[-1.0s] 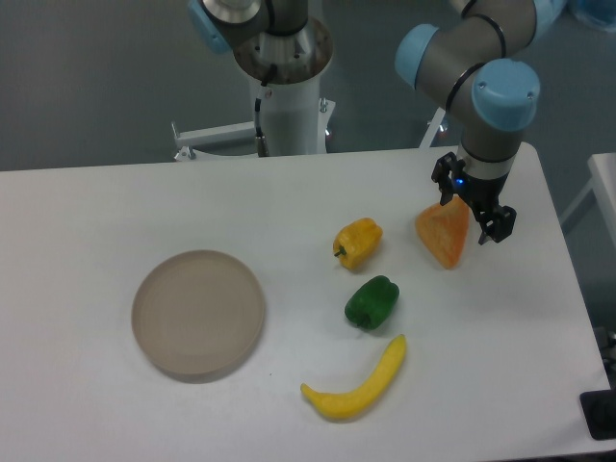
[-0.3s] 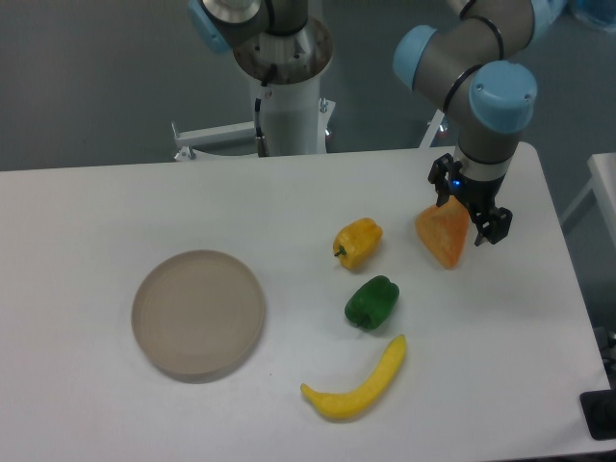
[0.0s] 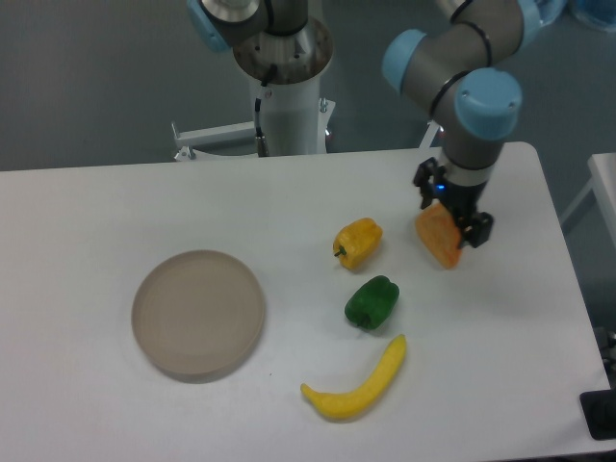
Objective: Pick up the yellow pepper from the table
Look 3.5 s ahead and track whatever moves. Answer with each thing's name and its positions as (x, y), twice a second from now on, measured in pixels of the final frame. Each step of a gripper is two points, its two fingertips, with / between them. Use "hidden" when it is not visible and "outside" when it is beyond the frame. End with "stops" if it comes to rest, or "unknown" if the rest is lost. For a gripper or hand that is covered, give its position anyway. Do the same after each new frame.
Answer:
yellow pepper: (358, 243) (358, 243) (358, 243) (358, 243) (352, 241) (374, 237) (400, 231) (425, 224)
gripper: (466, 244)/(432, 208) (383, 228)/(352, 192) (371, 239)/(335, 210) (375, 251)/(339, 223) (366, 250)/(332, 222) (374, 238)/(373, 237) (412, 219)/(410, 218) (427, 227)/(425, 226)

